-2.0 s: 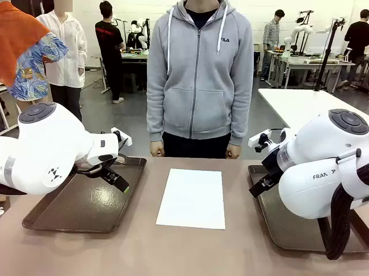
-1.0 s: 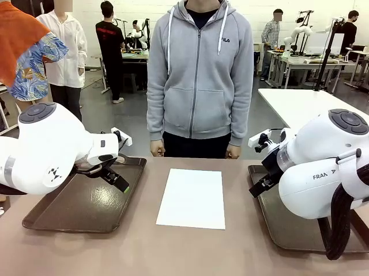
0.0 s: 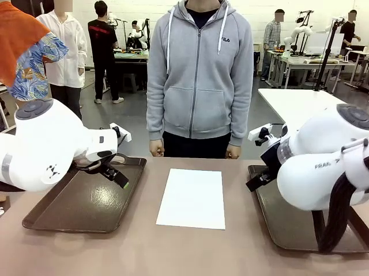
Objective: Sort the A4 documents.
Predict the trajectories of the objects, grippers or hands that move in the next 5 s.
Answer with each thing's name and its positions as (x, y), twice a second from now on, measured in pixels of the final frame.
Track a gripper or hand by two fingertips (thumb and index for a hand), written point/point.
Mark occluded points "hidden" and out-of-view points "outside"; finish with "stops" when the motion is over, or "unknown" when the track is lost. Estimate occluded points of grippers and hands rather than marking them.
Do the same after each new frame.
white A4 sheet: (193, 198) (193, 198) (193, 198) (193, 198) (193, 198) (193, 198) (193, 198) (193, 198) (193, 198) (193, 197) (192, 179)
hand on the left: (163, 152)/(159, 156) (163, 153)/(159, 156) (163, 153)/(159, 156) (164, 153)/(160, 156) (165, 153)/(161, 156) (166, 154)/(161, 156) (166, 153)/(161, 156) (170, 164)/(161, 168) (172, 171)/(162, 174) (172, 173)/(165, 173) (171, 160)/(164, 160)
hand on the right: (227, 155)/(229, 158) (227, 155)/(229, 158) (227, 156)/(230, 158) (228, 156)/(231, 158) (228, 156)/(232, 159) (230, 157)/(234, 159) (229, 157)/(233, 159) (220, 167)/(229, 172) (214, 173)/(225, 179) (213, 176)/(221, 176) (215, 161)/(221, 162)
robot's left gripper: (126, 186)/(107, 173) (111, 169)/(91, 159) (93, 149)/(74, 142) (78, 146)/(63, 139) (74, 146)/(62, 141) stops
robot's right gripper: (266, 179)/(245, 190) (288, 150)/(267, 160) (320, 125)/(301, 133) (337, 125)/(321, 132) (339, 129)/(324, 136) stops

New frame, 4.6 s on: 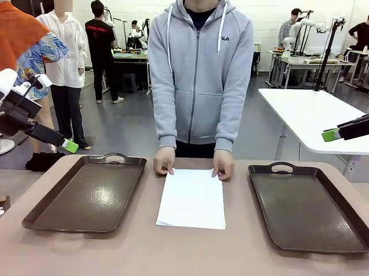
white A4 sheet: (193, 197) (192, 174) (191, 154) (195, 143) (199, 131) (199, 124) (194, 123) (189, 122) (187, 122) (190, 123) (193, 125)
hand on the left: (172, 174)/(166, 172) (170, 156)/(163, 157) (169, 141)/(162, 142) (174, 133)/(166, 135) (178, 125)/(170, 128) (179, 121)/(171, 124) (174, 121)/(166, 124) (169, 122)/(161, 124) (167, 122)/(160, 124) (171, 122)/(163, 124) (175, 122)/(166, 124)
hand on the right: (213, 176)/(220, 175) (216, 158)/(221, 159) (218, 142)/(223, 144) (220, 135)/(226, 138) (222, 129)/(230, 131) (231, 126)/(242, 128) (251, 128)/(266, 129) (271, 130)/(291, 130) (285, 136)/(308, 138) (293, 147)/(313, 156) (300, 158)/(318, 174)

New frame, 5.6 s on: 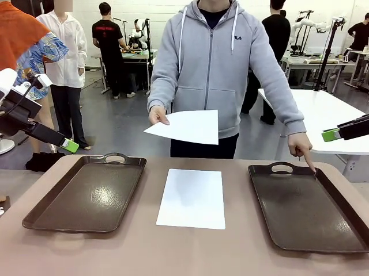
robot's right gripper: (339, 130)/(324, 136) (339, 130)/(324, 136) (339, 130)/(324, 136) (308, 128)/(291, 129) (269, 128)/(252, 117) (244, 133)/(230, 115) (230, 139)/(218, 118) (219, 142)/(210, 120) (212, 141)/(205, 119) (207, 136)/(201, 112) (207, 138)/(203, 113)

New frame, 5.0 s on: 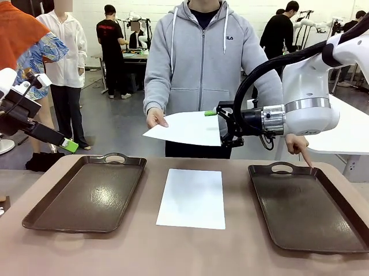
white A4 sheet: (186, 128) (187, 128) (186, 128) (186, 128) (184, 132) (191, 139) (194, 144) (195, 143) (216, 142) (256, 147) (273, 160)
hand on the left: (167, 126)/(158, 128) (167, 126)/(159, 128) (167, 126)/(157, 128) (167, 126)/(157, 128) (159, 125)/(155, 129) (159, 140)/(156, 144) (162, 152)/(159, 155) (165, 153)/(161, 156) stops
robot's right gripper: (207, 138)/(203, 113) (203, 138)/(200, 118) (201, 131)/(200, 123) (200, 128)/(200, 128) (198, 127)/(198, 127) (200, 127)/(199, 127) (200, 127)/(199, 127) (200, 127)/(200, 127) (212, 114)/(212, 114) (264, 122)/(264, 122) (278, 142)/(278, 142)

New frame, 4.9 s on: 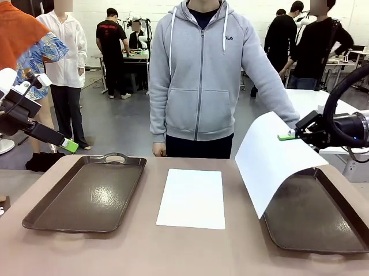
white A4 sheet: (270, 158) (282, 169) (291, 174) (292, 180) (292, 187) (293, 197) (296, 199) (299, 200) (300, 201) (300, 202) (302, 203)
hand on the right: (295, 155)/(314, 170) (295, 154)/(314, 169) (295, 153)/(314, 167) (294, 150)/(313, 163) (293, 148)/(313, 160) stops
robot's right gripper: (276, 137)/(276, 137) (286, 153)/(286, 153) (296, 162)/(296, 162) (298, 165)/(298, 165) (298, 169)/(298, 168) (302, 185)/(302, 185) (306, 189)/(306, 189) (311, 192)/(310, 192) (312, 195)/(312, 195) (315, 199)/(312, 197) (326, 202)/(312, 196)

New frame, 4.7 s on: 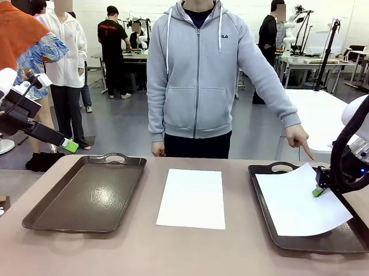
hand on the right: (294, 147)/(314, 159) (294, 147)/(314, 159) (296, 146)/(317, 159) (289, 143)/(307, 154) (251, 134)/(255, 138) (240, 144)/(243, 148) (231, 152)/(234, 155) stops
robot's right gripper: (318, 200)/(311, 196) (330, 203)/(312, 195) (340, 202)/(316, 192) (341, 201)/(316, 190) (340, 200)/(315, 189) (340, 200)/(315, 189) (340, 200)/(315, 189) (344, 173)/(319, 169) (330, 125)/(310, 128) (336, 113)/(328, 119) (322, 125)/(318, 132)

